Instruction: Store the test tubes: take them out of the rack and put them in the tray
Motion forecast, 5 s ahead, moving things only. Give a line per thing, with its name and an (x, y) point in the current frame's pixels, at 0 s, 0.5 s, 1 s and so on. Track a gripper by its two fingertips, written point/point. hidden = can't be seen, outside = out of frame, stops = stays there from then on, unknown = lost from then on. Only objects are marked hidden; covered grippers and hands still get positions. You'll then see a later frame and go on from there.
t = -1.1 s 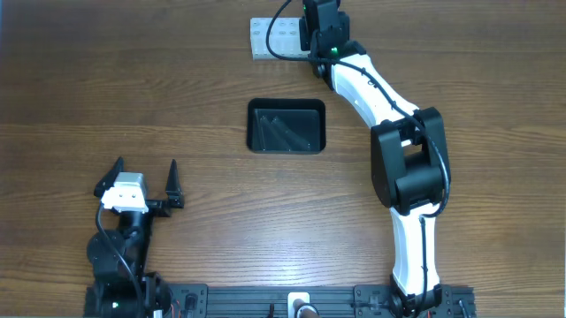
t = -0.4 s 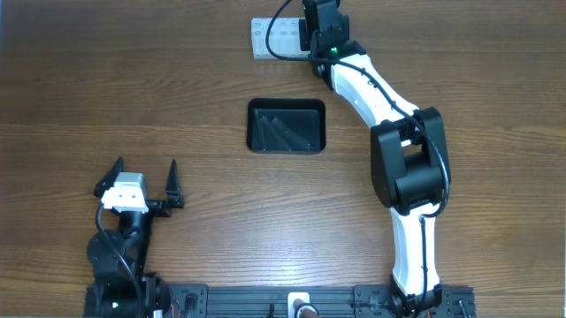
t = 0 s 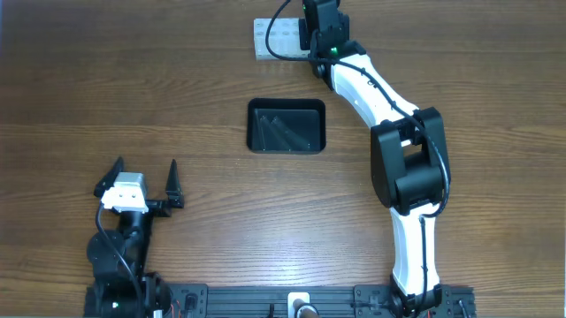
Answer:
clear test tube: hidden hidden hidden (301, 95) (293, 121) (290, 131) (300, 129) stops
robot's right gripper: (320, 17)/(325, 16) (318, 16)/(322, 16) outside (312, 39)/(314, 38) (290, 97)/(292, 96) (286, 106)/(292, 105) (281, 99)/(295, 97) (344, 52)/(384, 50) (396, 113)/(445, 122) (397, 153)/(444, 161) (387, 162)/(436, 165)

